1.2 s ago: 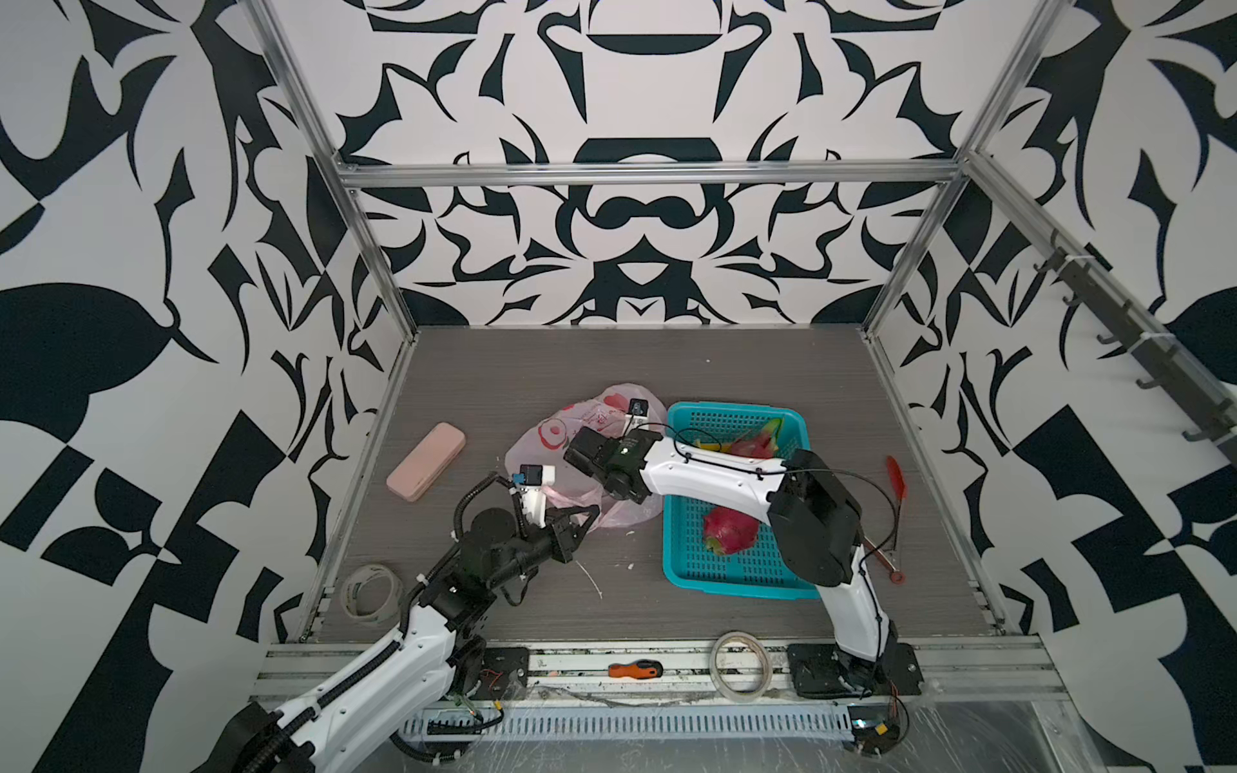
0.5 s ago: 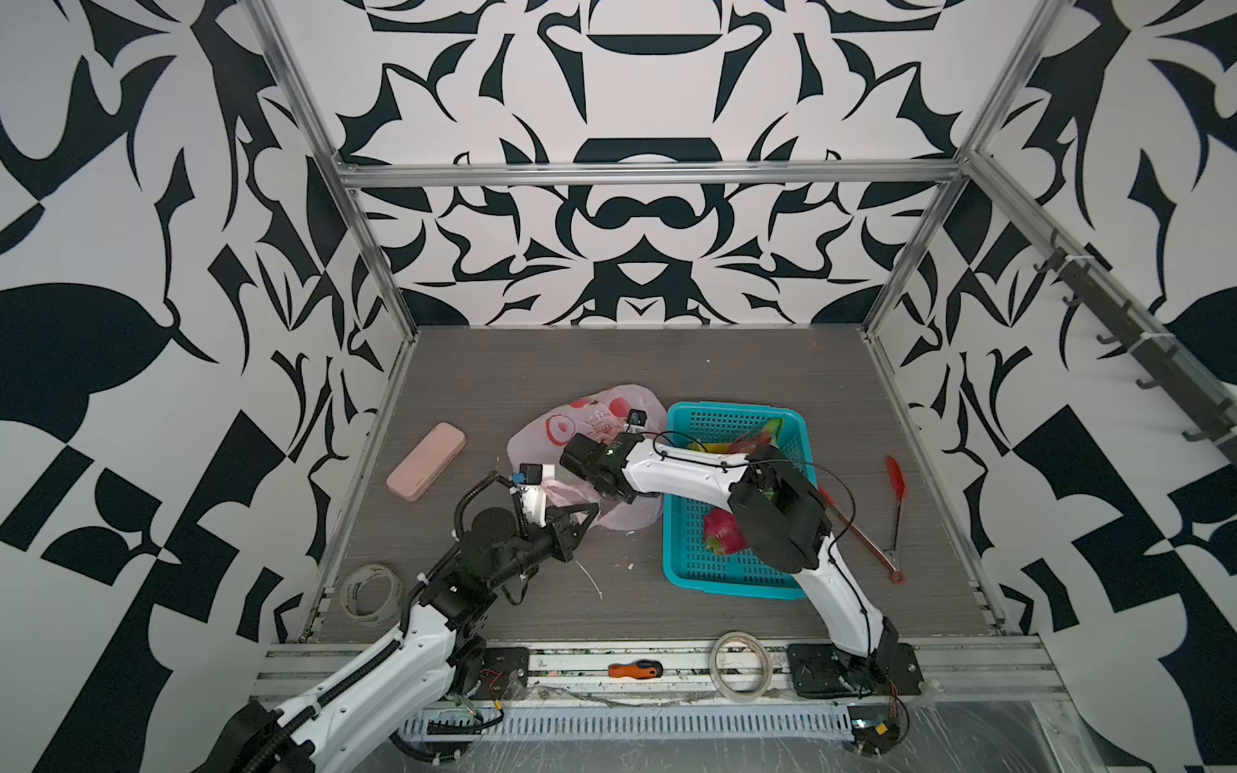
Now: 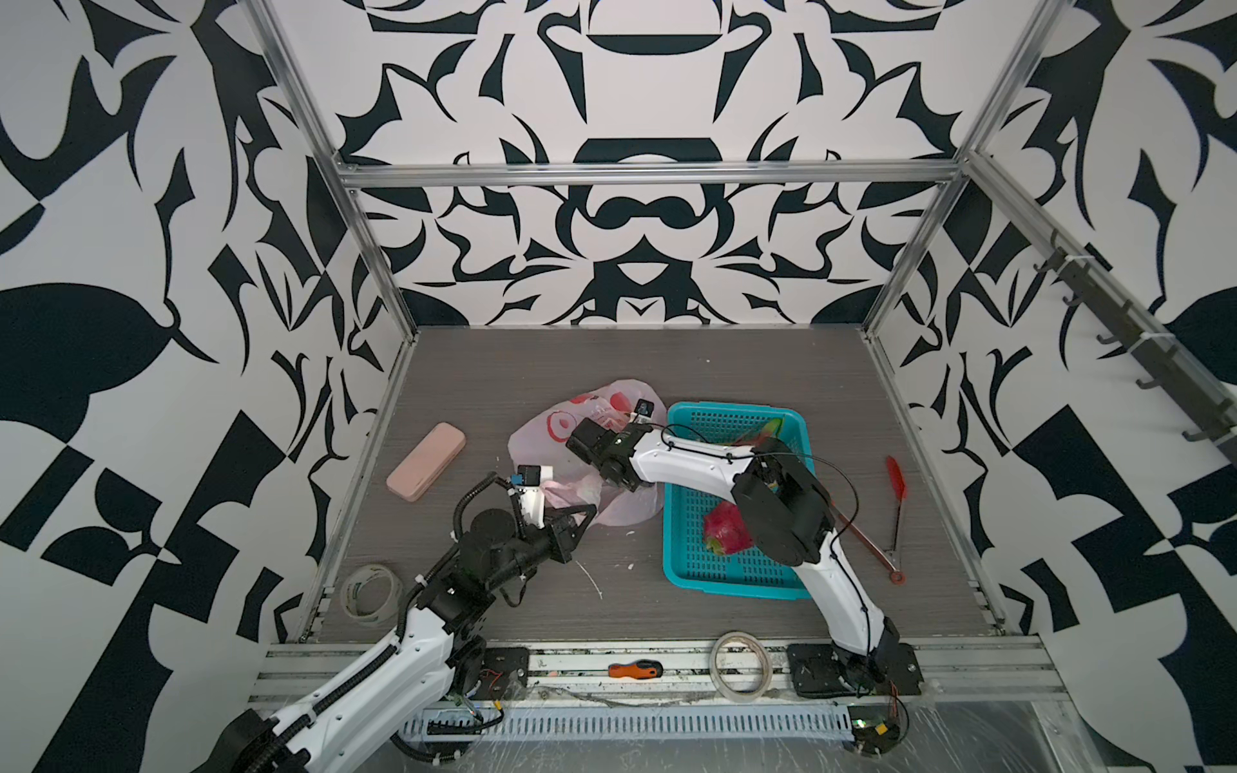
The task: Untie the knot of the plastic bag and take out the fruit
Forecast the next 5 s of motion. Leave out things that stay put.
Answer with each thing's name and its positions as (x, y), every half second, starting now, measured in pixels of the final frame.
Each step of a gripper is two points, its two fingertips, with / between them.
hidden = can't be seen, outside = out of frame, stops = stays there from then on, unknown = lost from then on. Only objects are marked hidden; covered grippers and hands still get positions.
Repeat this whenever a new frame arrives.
pink plastic bag: (590, 450) (588, 448) (586, 451) (585, 453) (584, 454) (583, 452) (567, 424) (562, 402) (559, 417) stops
robot's left gripper: (595, 509)/(595, 509) (593, 507)/(593, 507) (586, 505)/(586, 505) (585, 511)/(585, 511) (583, 517)/(584, 517) (580, 513)/(581, 513) (571, 483)/(571, 483) (561, 452)/(562, 452) (575, 441)/(576, 441) (574, 443)/(600, 442) (559, 448)/(602, 443)
robot's right gripper: (621, 449)/(652, 460) (634, 456)/(649, 461) (630, 450)/(645, 455) (601, 436)/(641, 451) (607, 430)/(641, 448) (610, 436)/(635, 446) (589, 454)/(617, 462) (607, 460)/(636, 467) (659, 464)/(691, 469) (756, 481)/(789, 490) (775, 495)/(807, 504)

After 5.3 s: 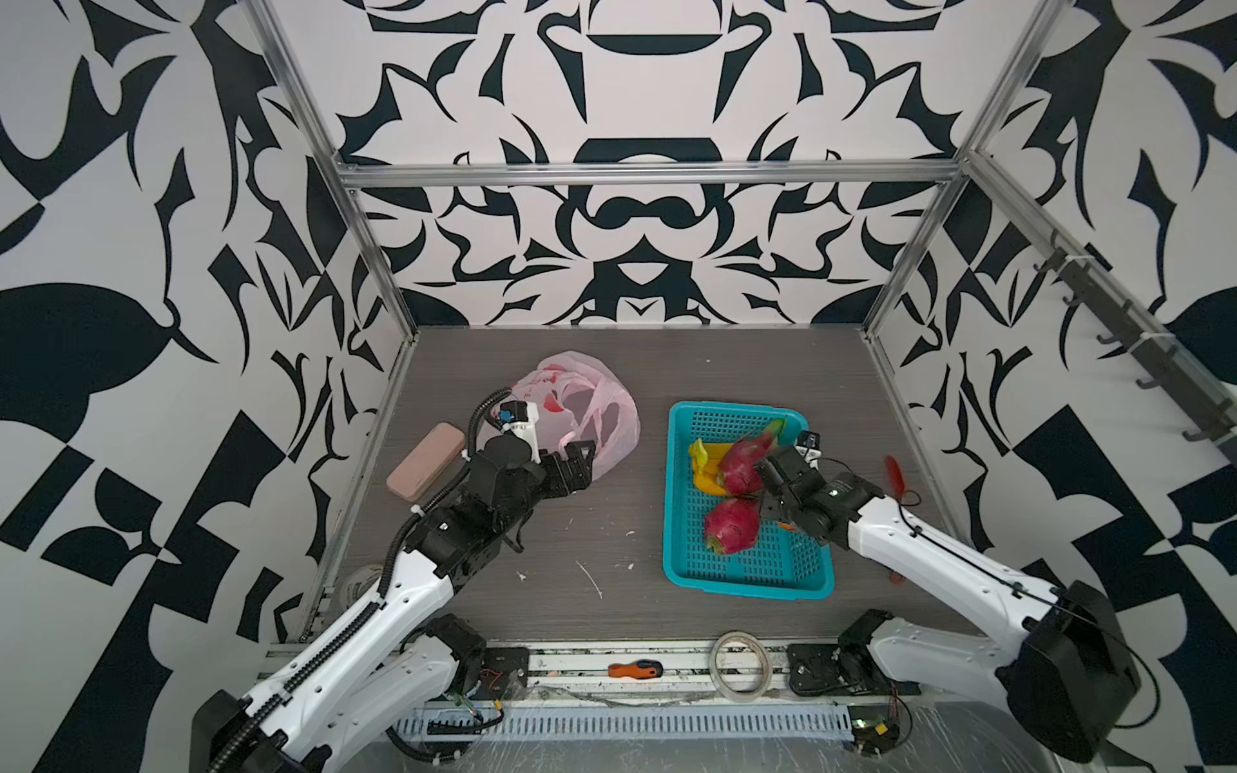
orange fruit: (791, 512) (779, 558) (779, 566) (779, 566) (779, 566) (778, 565) (776, 561) stops
pink dragon fruit: (748, 462) (748, 462) (748, 462) (748, 462) (748, 462) (744, 461) (733, 460) (721, 460) stops
yellow bananas: (731, 472) (731, 472) (731, 472) (731, 472) (731, 472) (726, 472) (714, 472) (702, 473) stops
robot's left gripper: (548, 452)/(592, 444) (518, 455)/(568, 447) (454, 458)/(506, 442) (435, 463)/(487, 450) (448, 446)/(496, 438) (459, 445)/(506, 439) (465, 434)/(512, 431) stops
robot's right gripper: (771, 495)/(803, 503) (763, 490)/(807, 500) (823, 449)/(875, 474) (856, 468)/(907, 496) (848, 459)/(898, 481) (818, 451)/(867, 465) (801, 454)/(849, 464) (786, 440)/(833, 444) (784, 442)/(831, 445) (788, 452)/(836, 456) (782, 435)/(829, 437)

